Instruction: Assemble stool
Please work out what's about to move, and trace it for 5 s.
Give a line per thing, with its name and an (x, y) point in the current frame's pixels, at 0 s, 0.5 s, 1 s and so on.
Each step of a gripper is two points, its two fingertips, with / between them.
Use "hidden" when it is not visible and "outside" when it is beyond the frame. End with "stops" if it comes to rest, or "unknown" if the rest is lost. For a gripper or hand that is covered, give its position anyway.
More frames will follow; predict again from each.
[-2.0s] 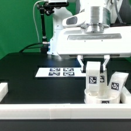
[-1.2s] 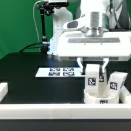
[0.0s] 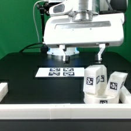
white tagged stool leg: (92, 81) (92, 81) (92, 81) (92, 81) (92, 81) (92, 82) (92, 82) (95, 83) (97, 84) (98, 85) (97, 85)
white tagged stool leg: (116, 85) (116, 85) (116, 85) (116, 85) (116, 85) (116, 85) (117, 86) (117, 90) (118, 90) stops
white tagged stool leg: (100, 79) (100, 79) (100, 79) (100, 79) (100, 79) (100, 79) (102, 79) (108, 81) stops
round white stool seat: (102, 97) (102, 97) (102, 97) (102, 97) (102, 97) (102, 97) (103, 98) (105, 99) (106, 100) stops
gripper: (69, 62)/(95, 62) (70, 65)/(95, 64) (70, 64)/(93, 65) (76, 67)/(99, 68) (81, 70)/(103, 72) (85, 72)/(96, 72) (85, 71)/(96, 73) (87, 71)/(95, 73) (95, 70)/(97, 73) (96, 71)/(94, 74) (99, 68)/(99, 74)

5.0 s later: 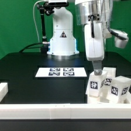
white tagged stool leg: (97, 85) (97, 85) (97, 85) (97, 85) (97, 85) (97, 85) (97, 85) (96, 85) (95, 85) (94, 86) (94, 87)
white tagged stool leg: (108, 81) (108, 81) (108, 81) (108, 81) (108, 81) (108, 81) (108, 81) (107, 81) (105, 81) stops
gripper: (99, 68)/(99, 74) (95, 68)/(102, 74) (90, 69)/(109, 72) (89, 72)/(114, 72) (86, 73)/(111, 71) (85, 74)/(106, 71) (84, 76)/(100, 72) (88, 77)/(101, 74) (89, 77)/(98, 75) (85, 77)/(97, 76) (89, 77)/(102, 77)

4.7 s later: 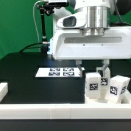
white tagged stool leg: (93, 86) (95, 87) (98, 86) (98, 87) (99, 88) (99, 88) stops
white tagged stool leg: (117, 90) (121, 89) (122, 87) stops
white tagged stool leg: (103, 81) (105, 81) (99, 81) (97, 81) stops
round white stool seat: (103, 100) (106, 100) stops
gripper: (86, 77)/(99, 77) (90, 77)/(102, 77) (95, 76)/(105, 77) (96, 78)/(102, 79) (99, 78)/(101, 79) (102, 77)/(100, 79) (99, 68)/(100, 71) (94, 69)/(107, 70) (85, 71)/(109, 70) (81, 72)/(107, 70) (84, 73)/(107, 70)

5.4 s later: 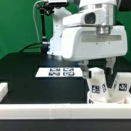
white tagged stool leg: (98, 88) (98, 88) (97, 88) (98, 88) (102, 88) (105, 89) (108, 90) (108, 90) (108, 90) (107, 90) (107, 90)
white tagged stool leg: (97, 81) (97, 81) (96, 81) (96, 81) (95, 82) stops
gripper: (89, 78)/(106, 74) (92, 78)/(105, 76) (94, 78)/(103, 76) (92, 78)/(105, 77) (94, 77)/(108, 77) (100, 76)/(113, 77) (109, 76)/(116, 78) (113, 76)/(116, 78) (108, 75)/(115, 78) (105, 79)/(113, 84) (106, 80)/(112, 84)

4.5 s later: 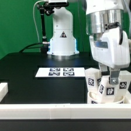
white tagged stool leg: (107, 90) (107, 90) (107, 89) (110, 87) (111, 90) stops
white tagged stool leg: (121, 85) (121, 85) (121, 84) (120, 82) (118, 82) stops
gripper: (105, 79)/(113, 84) (106, 80)/(112, 84) (107, 81)/(111, 83) (110, 76)/(116, 78) (108, 75)/(124, 78) (106, 76)/(129, 78) (105, 73)/outside (103, 74)/(127, 72) (103, 74)/(119, 71) (102, 75)/(109, 71) (110, 79)/(106, 74)

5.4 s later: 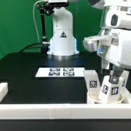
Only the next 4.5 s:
white tagged stool leg: (111, 90) (111, 90) (111, 89) (106, 89) (102, 90) (98, 90) (96, 91) stops
white tagged stool leg: (118, 82) (118, 82) (118, 82) (118, 84) (117, 85) (115, 86) (115, 86) (115, 86) (117, 87) (119, 87)
white tagged stool leg: (92, 84) (92, 84) (93, 84) (91, 82) (90, 82) (90, 82) (90, 82) (91, 82) (93, 81) (95, 81)
round white stool seat: (106, 99) (106, 99) (106, 99) (103, 99) (101, 99) (99, 99) (98, 99) (99, 99) (101, 99) (103, 99)
gripper: (113, 83)/(105, 76) (112, 85)/(107, 79) (110, 84)/(107, 80) (104, 83)/(105, 80) (95, 82)/(102, 80) (93, 81)/(103, 81) (87, 82)/(100, 82) (87, 82)/(101, 83) (90, 83)/(102, 85) (92, 82)/(104, 85)

